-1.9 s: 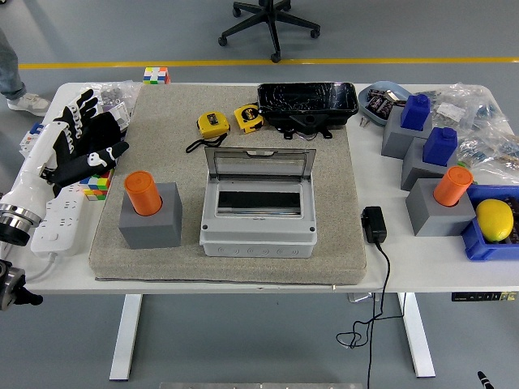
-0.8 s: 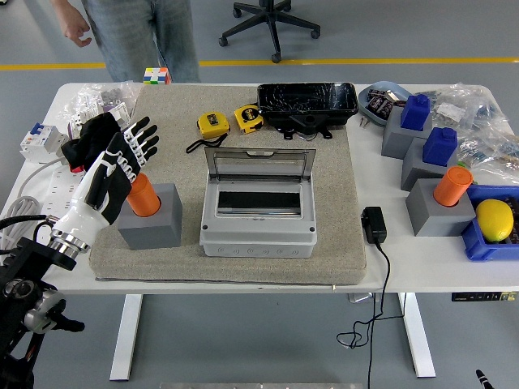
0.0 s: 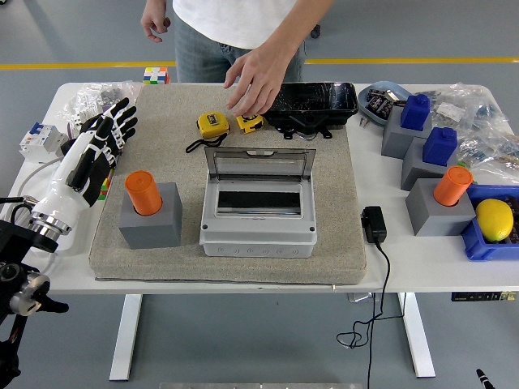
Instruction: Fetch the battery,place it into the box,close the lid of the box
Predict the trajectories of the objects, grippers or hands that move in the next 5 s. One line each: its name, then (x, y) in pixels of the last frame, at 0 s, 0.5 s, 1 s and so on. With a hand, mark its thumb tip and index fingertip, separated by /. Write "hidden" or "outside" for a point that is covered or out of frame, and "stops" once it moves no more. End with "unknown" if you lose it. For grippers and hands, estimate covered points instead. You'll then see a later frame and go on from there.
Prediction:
gray block with round hole: (151, 216) (151, 216) (151, 216) (151, 216) (151, 216) (151, 216) (151, 216) (151, 216) (149, 223) (148, 228) (148, 228)
left robot hand: (109, 119)/(127, 100) (139, 153)/(127, 122) (147, 158)/(133, 124) (160, 170)/(138, 130) (175, 186)/(145, 135) (182, 192)/(151, 138) (185, 194)/(160, 146) (187, 195)/(169, 161) (189, 194)/(168, 174) (191, 191)/(167, 179) (189, 177)/(163, 166)
human hand on the left: (165, 31)/(161, 41) (197, 35)/(195, 43) (197, 41)/(195, 48) (196, 45)/(194, 52) stops
human hand on the right: (226, 86)/(229, 107) (252, 134)/(249, 151) (258, 129)/(261, 147) (260, 118)/(269, 137) (261, 113)/(270, 130) stops

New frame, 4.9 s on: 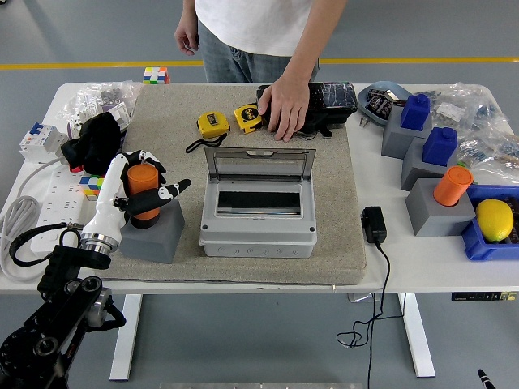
orange cylindrical battery: (144, 191) (136, 167) (180, 158) (248, 191) (273, 207) (272, 198) (269, 193) (267, 192) (262, 197) (254, 201) (254, 202)
left robot hand: (190, 182)/(165, 171) (185, 160)/(158, 148) (231, 170)/(208, 149) (291, 222)/(278, 190) (319, 238)/(302, 200) (326, 224)/(302, 186) (323, 214)/(297, 182) (320, 212)/(294, 183) (320, 218)/(297, 186) (320, 222)/(301, 187) (318, 223)/(309, 182)
right robot hand: (474, 387)/(480, 370) (475, 387)/(481, 369) (479, 387)/(485, 367) (482, 387)/(489, 365) stops
human hand on the right: (260, 113)/(270, 130) (260, 113)/(270, 130) (255, 120)/(262, 135) (250, 135)/(253, 153) (252, 143)/(251, 162) stops

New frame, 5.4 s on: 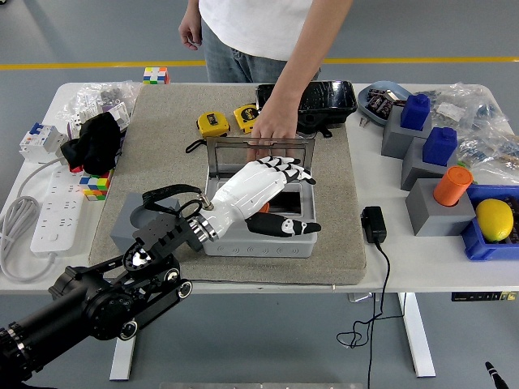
orange cylindrical battery: (255, 203) (255, 204) (255, 205) (257, 206) (264, 209) (264, 210) hidden hidden hidden hidden hidden
left robot hand: (319, 228)/(315, 182) (324, 234)/(318, 203) (325, 208)/(324, 179) (307, 178)/(298, 140) (298, 167)/(285, 119) (291, 174)/(272, 120) (280, 180)/(264, 135) (278, 180)/(261, 136) (271, 178)/(255, 134) (273, 185)/(256, 143) (287, 204)/(273, 160)
human hand on the left: (200, 43)/(196, 49) (200, 43)/(196, 49) (201, 41)/(198, 47) (207, 33)/(204, 39) (210, 30)/(208, 36) (205, 38)/(201, 45) (198, 46)/(195, 53) stops
human hand on the right: (255, 144)/(249, 166) (255, 146)/(250, 168) (268, 157)/(267, 175) (309, 206)/(314, 214) (290, 208)/(279, 216) (296, 173)/(299, 191) (251, 143)/(246, 164) stops

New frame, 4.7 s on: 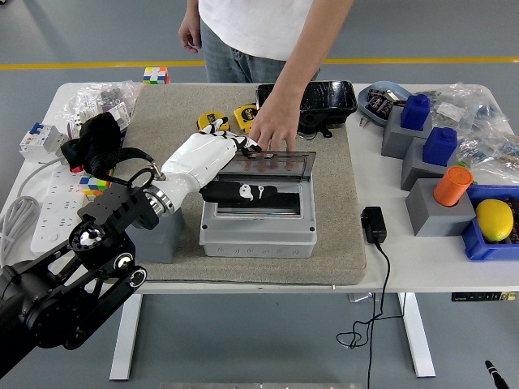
translucent box lid: (259, 165) (259, 162) (259, 165) (259, 165) (259, 165) (259, 173) (259, 172) (259, 178) (259, 198) stops
left robot hand: (277, 190)/(260, 150) (294, 213)/(282, 167) (306, 211)/(296, 161) (285, 173)/(270, 135) (283, 190)/(268, 150) (294, 215)/(282, 172) (298, 229)/(288, 183) (298, 239)/(291, 192) (286, 257)/(282, 211) (282, 213)/(275, 167) (259, 146)/(248, 96)
right robot hand: (481, 387)/(487, 362) (482, 387)/(488, 362) (482, 387)/(488, 361) (480, 387)/(487, 360) (481, 387)/(487, 360) (482, 387)/(488, 361) (483, 387)/(490, 360) (485, 387)/(492, 359) (492, 387)/(498, 357) (488, 387)/(495, 358) (483, 387)/(489, 359)
human hand on the left: (199, 46)/(195, 53) (199, 46)/(195, 53) (198, 47)/(195, 53) (198, 48)/(195, 54) (198, 48)/(195, 54) (199, 48)/(195, 54) (199, 48)/(195, 54) (199, 48)/(196, 54) (191, 44)/(187, 50) (147, 25)/(143, 31) outside
human hand on the right: (251, 144)/(247, 167) (251, 144)/(247, 167) (251, 144)/(247, 167) (251, 144)/(247, 167) (251, 144)/(247, 167) (251, 144)/(247, 167) (251, 144)/(247, 167) (251, 144)/(247, 167) (248, 141)/(246, 162) (234, 123)/(241, 135) (97, 81)/(109, 86)

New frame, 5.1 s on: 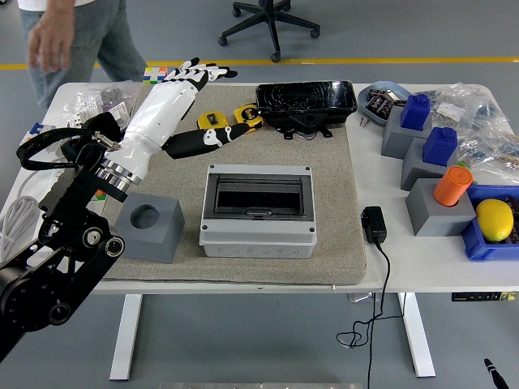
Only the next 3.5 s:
left robot hand: (248, 126)/(236, 74) (164, 74)/(165, 41) (77, 58)/(128, 58) (50, 69)/(105, 78) (63, 70)/(114, 79) (84, 76)/(115, 83) (76, 79)/(111, 88) (31, 85)/(52, 86)

